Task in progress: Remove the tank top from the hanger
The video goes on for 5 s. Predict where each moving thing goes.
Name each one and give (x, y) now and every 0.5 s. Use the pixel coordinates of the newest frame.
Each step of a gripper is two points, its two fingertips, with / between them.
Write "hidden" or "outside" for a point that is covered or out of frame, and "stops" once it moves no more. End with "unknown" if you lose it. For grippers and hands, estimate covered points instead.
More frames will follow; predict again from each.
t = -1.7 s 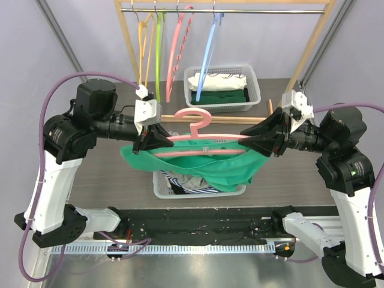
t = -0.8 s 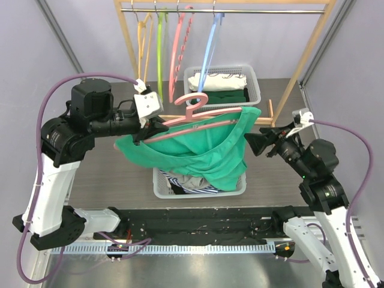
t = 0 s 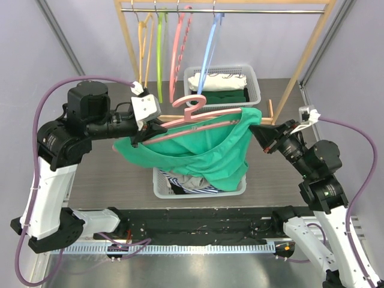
green tank top: (193, 148) (200, 149) (198, 155) (194, 161) (194, 163) (194, 162) (193, 159) (192, 154) (192, 147) (191, 148) (193, 151)
pink plastic hanger: (188, 125) (186, 126) (190, 129) (199, 135) (203, 147) (206, 144) (213, 143) (218, 140) (221, 131) (222, 131) (224, 135)
robot's left gripper: (166, 128)/(167, 130) (163, 131)/(164, 133) (168, 129)/(168, 131) (182, 143)/(182, 145) (183, 146)/(183, 148) (186, 143)/(185, 145) (185, 106)/(190, 137) (142, 102)/(159, 133) (151, 104)/(169, 131) (155, 102)/(171, 123) (173, 109)/(173, 109)
robot's right gripper: (252, 125)/(252, 125) (277, 114)/(277, 114) (253, 134)/(272, 128) (255, 147)/(269, 124) (245, 156)/(250, 135) (243, 150)/(244, 146) (247, 152)/(247, 151) (252, 152)/(252, 151) (260, 148)/(260, 146) (257, 148)/(258, 146) (255, 151)/(256, 150)

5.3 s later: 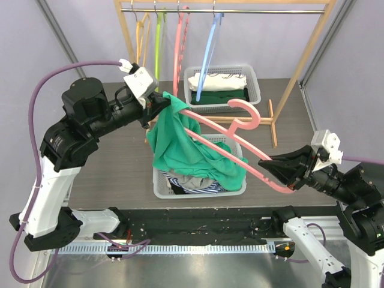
green tank top: (192, 149) (192, 146) (200, 143) (203, 158) (205, 167) (206, 169) (204, 171) (200, 173) stops
pink plastic hanger: (229, 141) (240, 153) (306, 161) (314, 128) (303, 126) (293, 132) (286, 123) (281, 102) (276, 70) (261, 52) (258, 44)
robot's left gripper: (171, 99)/(171, 99) (172, 90)/(172, 90) (211, 90)/(211, 90) (198, 133)/(198, 133) (198, 148)/(198, 148) (203, 159)/(204, 159) (197, 156)/(203, 169) (187, 148)/(197, 167) (180, 113)/(194, 138) (158, 111)/(174, 138) (158, 114)/(174, 140)
robot's right gripper: (260, 158)/(260, 157) (273, 172)/(274, 171) (335, 200)/(337, 199) (327, 153)/(328, 152) (319, 152)/(321, 152) (308, 155)/(309, 154) (300, 150)/(301, 150) (293, 121)/(295, 121) (290, 85)/(291, 85) (271, 64)/(272, 64) (267, 57)/(268, 57)

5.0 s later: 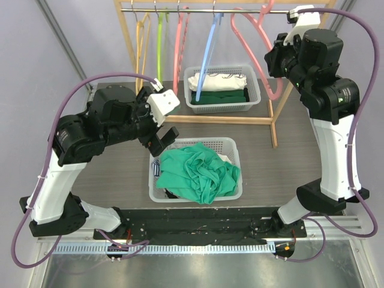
green tank top: (199, 172) (199, 172) (199, 172) (199, 172) (199, 172) (199, 172) (199, 172) (198, 172) (202, 167) (208, 163) (208, 165)
pink plastic hanger: (259, 44) (252, 48) (250, 47) (250, 48) (249, 49) (249, 49) (246, 49) stops
white laundry basket with loose clothes: (195, 170) (195, 170) (195, 170) (195, 170) (195, 170) (195, 170) (195, 170) (195, 170) (198, 168) (203, 164) (204, 165)
robot's left gripper: (158, 114)/(174, 140) (158, 114)/(174, 139) (159, 112)/(175, 138) (159, 112)/(175, 138) (159, 112)/(175, 138) (158, 129)/(171, 153) (149, 143)/(162, 166) (145, 157)/(158, 177) (145, 164)/(158, 183) (155, 154)/(168, 172) (166, 159)/(177, 176)
robot's right gripper: (268, 57)/(269, 56) (262, 58)/(264, 58) (258, 59)/(260, 59) (250, 77)/(271, 75) (270, 85)/(300, 83) (247, 143)/(259, 139) (228, 173)/(239, 167) (216, 170)/(225, 166) (223, 164)/(227, 164) (236, 154)/(238, 155) (239, 161)/(241, 162)

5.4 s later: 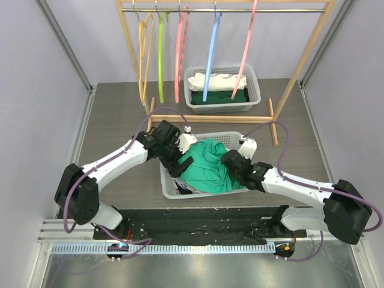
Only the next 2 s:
robot's left gripper: (170, 159)/(181, 174) (169, 148)/(181, 162) (147, 137)/(162, 156) (118, 143)/(138, 160) (124, 134)/(145, 148)
robot's right gripper: (232, 167)/(233, 168) (230, 164)/(236, 166) (229, 136)/(251, 139) (244, 137)/(269, 138) (242, 137)/(267, 137)

